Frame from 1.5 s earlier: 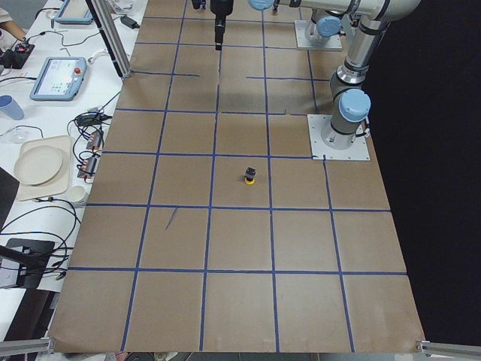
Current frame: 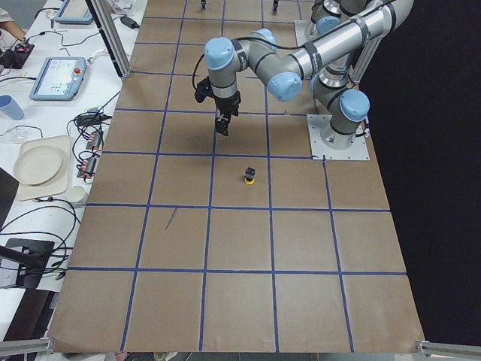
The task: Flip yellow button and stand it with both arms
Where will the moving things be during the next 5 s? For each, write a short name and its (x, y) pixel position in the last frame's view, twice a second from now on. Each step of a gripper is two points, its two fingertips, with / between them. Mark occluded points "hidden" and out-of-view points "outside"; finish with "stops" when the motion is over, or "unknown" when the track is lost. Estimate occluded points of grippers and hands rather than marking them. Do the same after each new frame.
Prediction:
yellow button with black body: (250, 176) (250, 176) (250, 176) (250, 176) (250, 176) (250, 176) (247, 174) (241, 168) hidden hidden hidden
robot's left gripper: (228, 144)/(237, 126) (232, 160)/(243, 143) (240, 169)/(250, 151) (248, 175)/(255, 158) (246, 183)/(254, 166) (249, 183)/(256, 167) (250, 180)/(255, 169) (243, 170)/(247, 164) (237, 137)/(240, 131) (236, 77)/(238, 69) (246, 21)/(246, 12)

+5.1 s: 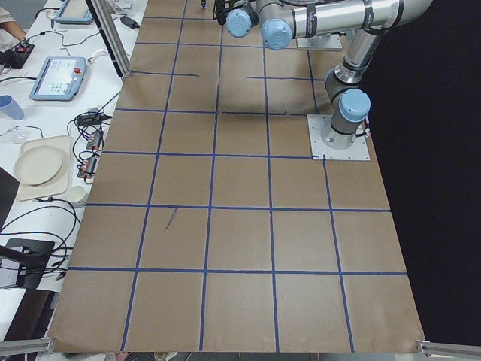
robot's left gripper: (247, 9)/outside outside outside outside outside outside outside outside outside outside outside

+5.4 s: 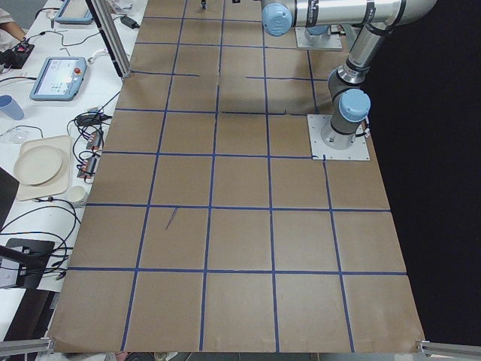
robot's left gripper: outside (223, 19)/outside (228, 47)/(227, 31) (230, 54)/(230, 41) (227, 54)/(227, 41) (224, 54)/(225, 42) (221, 52)/(221, 39) (222, 51)/(223, 39) (221, 44)/(225, 31) (220, 41)/(227, 28) (225, 46)/(232, 33)
robot's right gripper: outside outside outside outside outside outside (236, 2)/outside stops

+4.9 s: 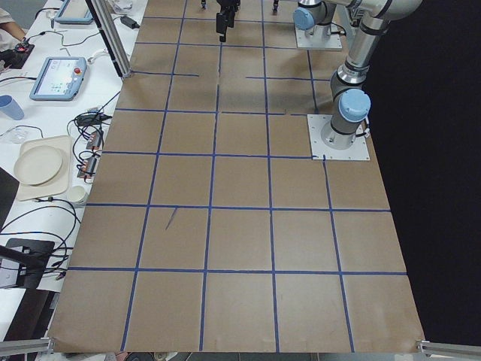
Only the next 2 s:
robot's left gripper: (224, 44)/(231, 31) (226, 49)/(233, 35) (226, 53)/(232, 39) (226, 56)/(230, 42) (228, 59)/(228, 44)
robot's right gripper: (239, 2)/outside outside outside outside outside

